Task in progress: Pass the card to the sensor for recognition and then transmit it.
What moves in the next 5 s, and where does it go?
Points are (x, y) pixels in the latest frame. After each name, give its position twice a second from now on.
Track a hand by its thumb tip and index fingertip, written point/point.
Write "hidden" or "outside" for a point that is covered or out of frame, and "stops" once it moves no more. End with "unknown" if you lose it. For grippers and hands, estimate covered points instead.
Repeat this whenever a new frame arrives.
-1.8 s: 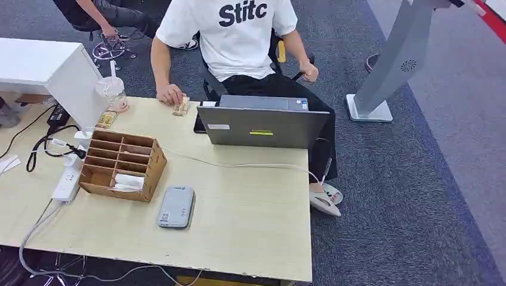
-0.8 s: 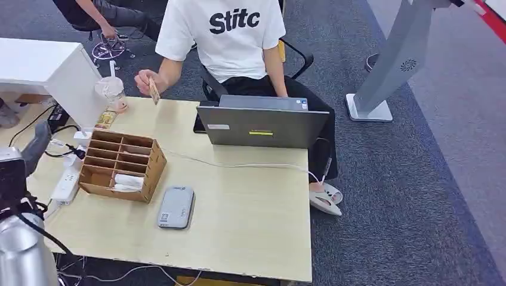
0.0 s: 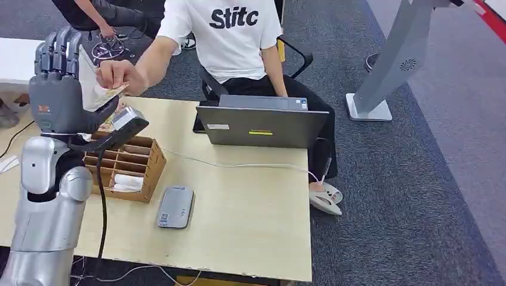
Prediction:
yellow printed card: (113, 93) (123, 83) (119, 84) (142, 108) (168, 137) (171, 174) (171, 200) (168, 206) (162, 197) (150, 177) (126, 140)
grey robot hand: (117, 97)/(77, 32) (116, 89)/(111, 67) (115, 86)/(112, 77) (143, 112)/(142, 103) (177, 143)/(177, 133) (174, 180)/(176, 169) (171, 205)/(174, 194) (167, 209)/(170, 200) (161, 201)/(163, 192) (147, 181)/(148, 172) (122, 144)/(122, 135)
human hand on the left: (126, 85)/(116, 87) (129, 77)/(119, 74) (179, 98)/(173, 105) (187, 122)/(182, 128) (182, 132)/(176, 137) (183, 134)/(177, 138) (184, 135)/(179, 139) (184, 136)/(180, 140) (185, 137)/(180, 141) (174, 132)/(169, 137) (145, 117)/(140, 125)

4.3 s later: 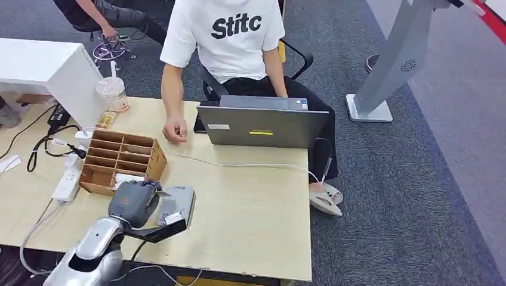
yellow printed card: (159, 192) (136, 155) (112, 117) (147, 102) (171, 115) (179, 122) stops
grey robot hand: (157, 196)/(158, 187) (132, 159)/(132, 150) (107, 121)/(106, 113) (108, 129)/(89, 86) (125, 170)/(111, 116) (125, 208)/(120, 155) (115, 223)/(111, 168) (98, 205)/(89, 153) (94, 201)/(85, 151) (91, 200)/(83, 151) (89, 197)/(85, 145)
human hand on the left: (185, 137)/(180, 141) (157, 123)/(152, 130) (128, 109)/(123, 118) (150, 101)/(147, 108) (222, 95)/(220, 102) (260, 96)/(260, 102) stops

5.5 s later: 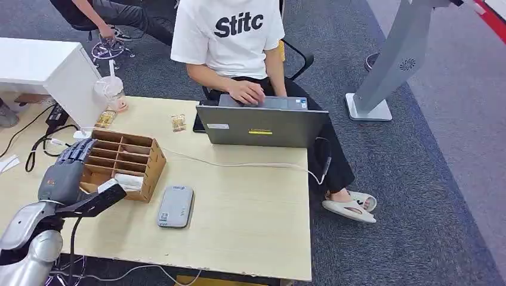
grey robot hand: (98, 190)/(96, 140) (89, 186)/(85, 133) (86, 186)/(86, 134) (74, 194)/(76, 142) (76, 202)/(78, 151) (92, 205)/(92, 157) (98, 206)/(98, 158) (104, 206)/(104, 160) (109, 204)/(109, 158) (115, 202)/(115, 156) (118, 200)/(119, 157)
human hand on the left: (263, 94)/(262, 102) (263, 94)/(262, 102) (263, 95)/(263, 103) (263, 95)/(263, 103) (263, 95)/(263, 103) (263, 95)/(263, 103) (196, 114)/(191, 121) (130, 133)/(119, 140) stops

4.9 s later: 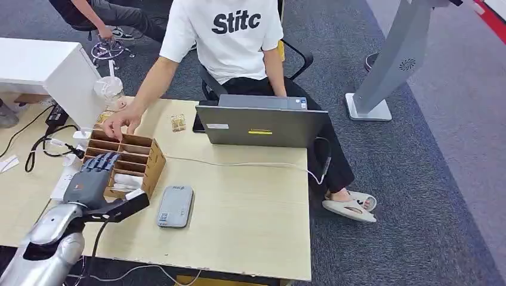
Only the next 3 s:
beige card: hidden hidden hidden (119, 185) (119, 177) (114, 161) (94, 134)
grey robot hand: (119, 201)/(119, 155) (116, 196)/(118, 164) (114, 192)/(116, 174) (113, 187)/(116, 177) (114, 177)/(117, 166) (108, 159)/(111, 150) (87, 132)/(90, 123)
human hand on the left: (130, 133)/(120, 140) (130, 133)/(120, 140) (130, 133)/(120, 140) (130, 133)/(120, 140) (130, 133)/(119, 140) (130, 133)/(120, 140) (102, 119)/(101, 130)

